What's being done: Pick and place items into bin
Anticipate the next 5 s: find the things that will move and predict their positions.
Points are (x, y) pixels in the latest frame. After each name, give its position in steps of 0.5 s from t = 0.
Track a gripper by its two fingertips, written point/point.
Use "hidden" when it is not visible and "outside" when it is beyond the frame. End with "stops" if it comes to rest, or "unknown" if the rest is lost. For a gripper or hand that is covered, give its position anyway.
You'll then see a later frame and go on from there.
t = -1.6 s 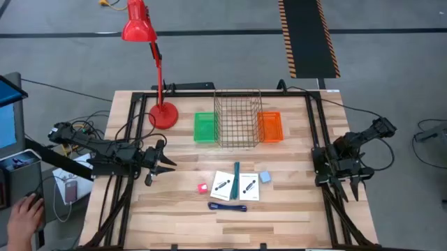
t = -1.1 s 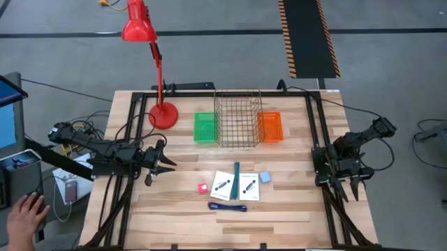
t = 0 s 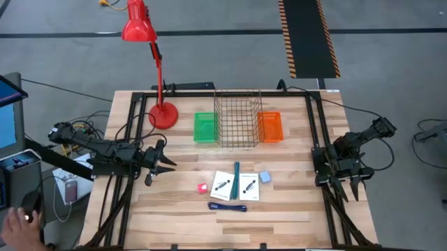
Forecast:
robot's left gripper: (177, 166)/(176, 170) (177, 166)/(176, 170) (177, 166)/(176, 170) (177, 166)/(176, 170) (177, 166)/(176, 170) (178, 164)/(177, 168) (178, 154)/(178, 158) (185, 154)/(185, 161) (197, 162)/(198, 169) (200, 165)/(201, 172) (197, 170)/(198, 176)

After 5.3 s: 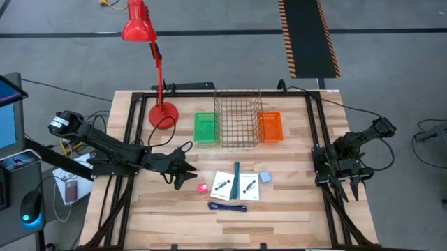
robot's left gripper: (197, 170)/(198, 176) (201, 169)/(201, 176) (205, 173)/(207, 181) (205, 181)/(207, 191) (202, 181)/(204, 191) (202, 181)/(204, 191) (202, 181)/(204, 191) (202, 185)/(203, 195) (203, 185)/(204, 195) (203, 187)/(203, 194) (201, 175)/(201, 181)

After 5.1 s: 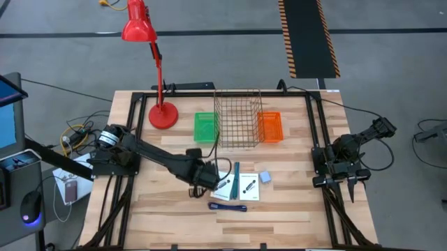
robot's left gripper: (199, 168)/(200, 175) (198, 141)/(199, 148) (200, 125)/(201, 132) (203, 123)/(203, 130) (203, 124)/(204, 131) (205, 124)/(206, 131) (206, 123)/(206, 131) (202, 123)/(203, 134) (191, 134)/(192, 144) (197, 149)/(197, 160) (199, 153)/(199, 164)

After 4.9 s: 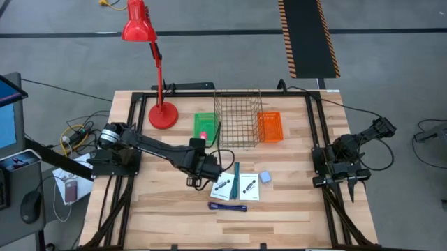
robot's left gripper: (200, 155)/(199, 166) (214, 168)/(208, 179) (203, 168)/(198, 180) (201, 158)/(198, 170) (201, 156)/(198, 168) stops
robot's right gripper: (353, 203)/(344, 204) (353, 203)/(344, 204) (350, 203)/(341, 203) (339, 202)/(332, 199) (337, 200)/(330, 197) (308, 181)/(304, 174) (281, 150)/(281, 143) (277, 162)/(276, 156) (273, 169)/(273, 162) (271, 172)/(270, 163) (267, 178)/(266, 168)

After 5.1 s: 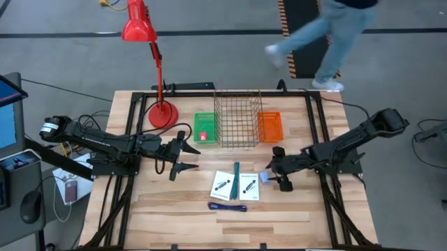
robot's right gripper: (267, 179)/(265, 169) (265, 183)/(263, 173) (266, 183)/(264, 173) (264, 186)/(261, 176) (263, 184)/(261, 176) (263, 185)/(261, 176) (267, 186)/(265, 176) (267, 186)/(265, 176) (266, 186)/(265, 176) (267, 188)/(265, 177) (265, 190)/(264, 177)

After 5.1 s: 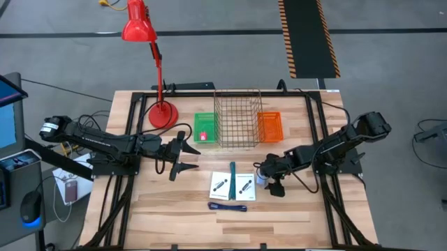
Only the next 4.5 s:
light blue cube: (261, 179) (260, 179) (260, 178) (259, 178) (259, 177) (259, 177) (259, 177) (259, 177) (258, 176) (253, 175)
robot's right gripper: (265, 190)/(264, 177) (262, 187)/(261, 175) (262, 185)/(262, 174) (263, 183)/(263, 175) (264, 186)/(263, 173) (262, 184)/(260, 171) (262, 182)/(261, 173) (262, 182)/(261, 173) (263, 181)/(262, 173) (257, 181)/(255, 172)

